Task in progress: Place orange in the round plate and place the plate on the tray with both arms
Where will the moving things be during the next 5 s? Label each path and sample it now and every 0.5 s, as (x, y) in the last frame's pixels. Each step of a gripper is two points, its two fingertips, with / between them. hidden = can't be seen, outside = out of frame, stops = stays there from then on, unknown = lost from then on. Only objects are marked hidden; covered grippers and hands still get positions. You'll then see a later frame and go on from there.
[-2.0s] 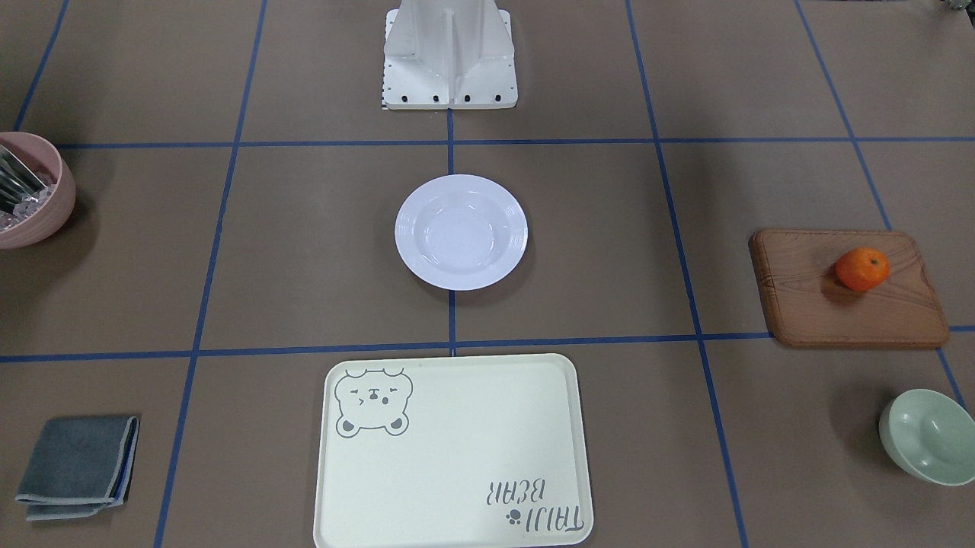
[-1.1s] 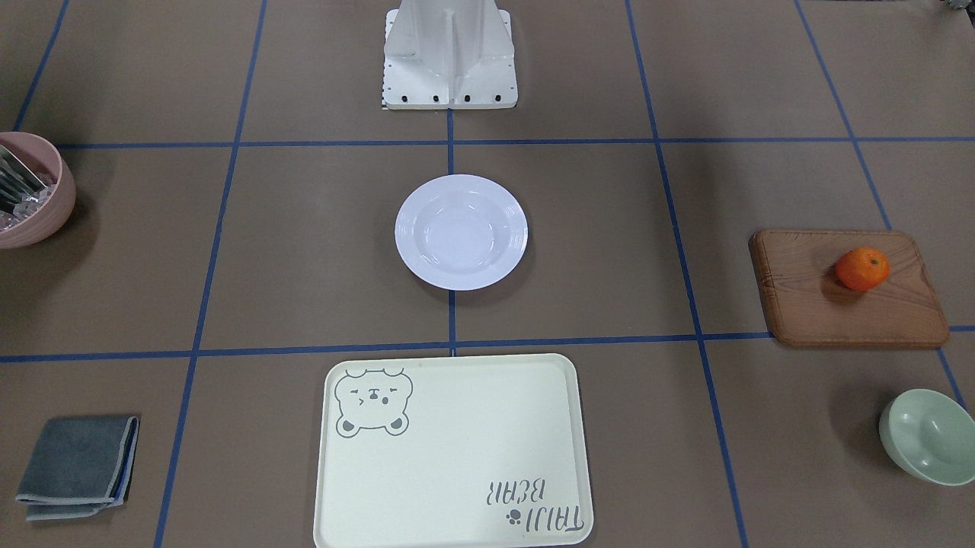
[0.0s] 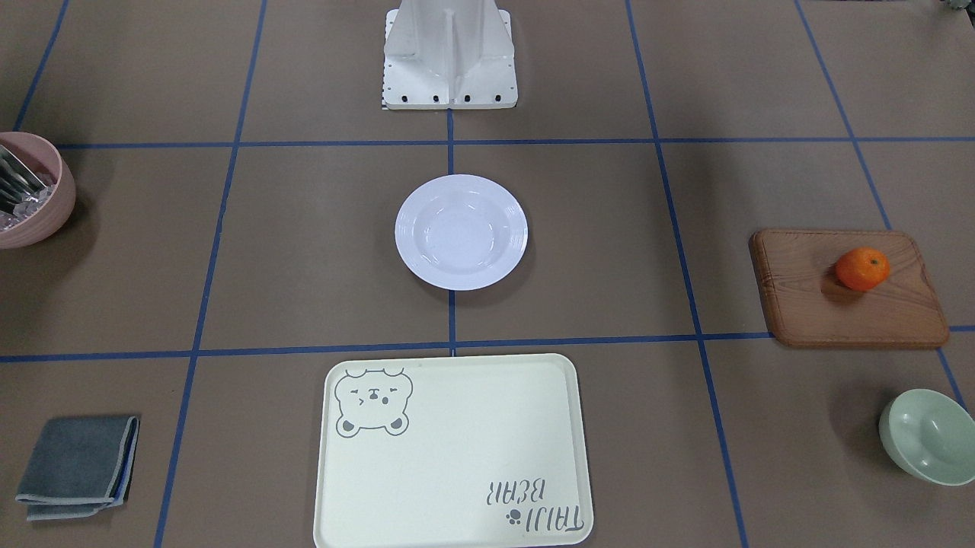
orange: (862, 269) (862, 269) (862, 269) (862, 269) (862, 269) (856, 274) (848, 280) (839, 287) (765, 314) (568, 267) (489, 237)
robot's left gripper: outside outside/(933, 246) (925, 268)/(872, 270) (903, 271)/(852, 273) (898, 271)/(848, 272) (892, 269)/(842, 271) (886, 269)/(841, 271) (862, 282)/(822, 280) (768, 307)/(723, 313) (577, 252)/(533, 264) (509, 233)/(467, 241)

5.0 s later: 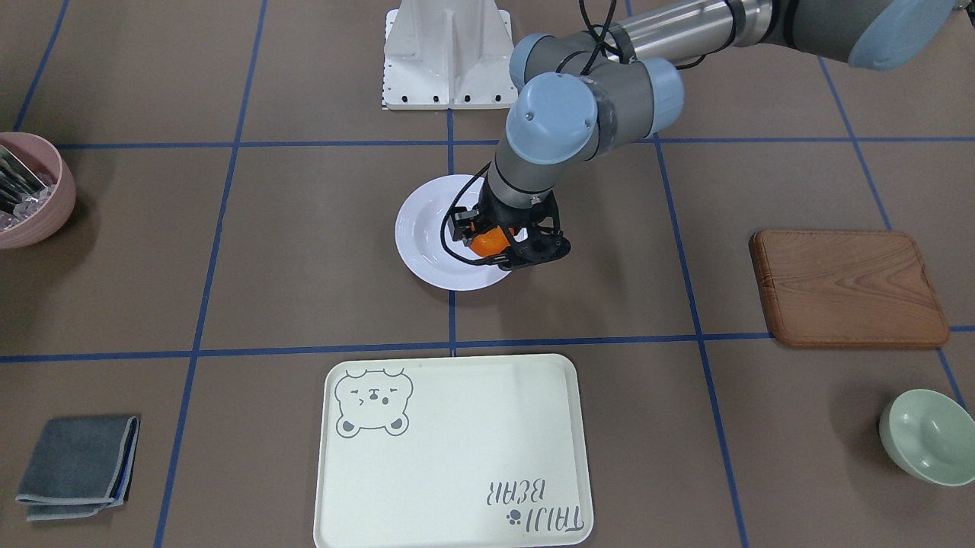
orange: (489, 237) (482, 236) (475, 234) (469, 233) stops
robot's left gripper: (509, 233)/(467, 241) (494, 232)/(455, 239) (492, 230)/(454, 237) (494, 229)/(446, 237) (521, 233)/(469, 240) (642, 271)/(586, 279) (805, 301)/(749, 317) (891, 308)/(829, 321) (913, 310)/(850, 324) stops
robot's right gripper: outside outside outside outside outside (31, 256)/outside (257, 272)/(203, 274) (355, 245)/(317, 251) (387, 236)/(358, 245) (407, 224)/(380, 235) (416, 222)/(388, 232)

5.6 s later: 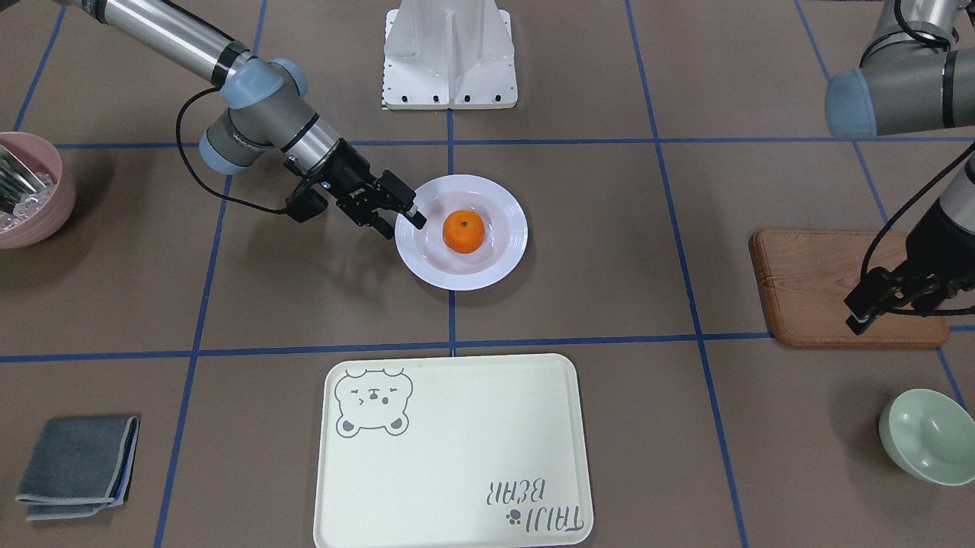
orange: (463, 231) (464, 231) (467, 232) (476, 233) (485, 234) (494, 237) (511, 246) (528, 255) (523, 303) (502, 380) (481, 457)
round white plate: (462, 231) (462, 231) (464, 232) (473, 233) (482, 235) (491, 236) (501, 239) (512, 242) (506, 286) (488, 361) (469, 435)
robot's right gripper: (422, 226)/(393, 235) (432, 226)/(404, 235) (439, 226)/(410, 235) (442, 225)/(414, 233) (447, 226)/(421, 234) (451, 230)/(438, 234) (451, 231)/(448, 232) (463, 230)/(462, 231) (458, 261)/(457, 261) (440, 358)/(439, 357) (417, 403)/(416, 402)

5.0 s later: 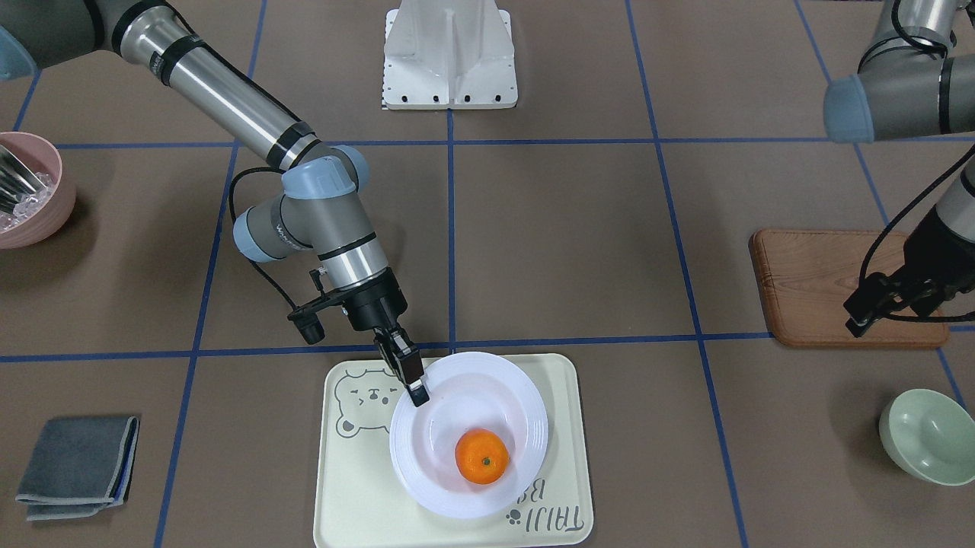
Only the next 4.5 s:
robot's left gripper: (916, 314)/(855, 330) (928, 318)/(865, 336) (928, 318)/(865, 336) (930, 310)/(867, 326) outside/(931, 271) outside outside stops
robot's right gripper: (417, 403)/(416, 402) (408, 409)/(405, 407) (371, 393)/(339, 382) (206, 351)/(146, 341) outside outside outside outside outside outside

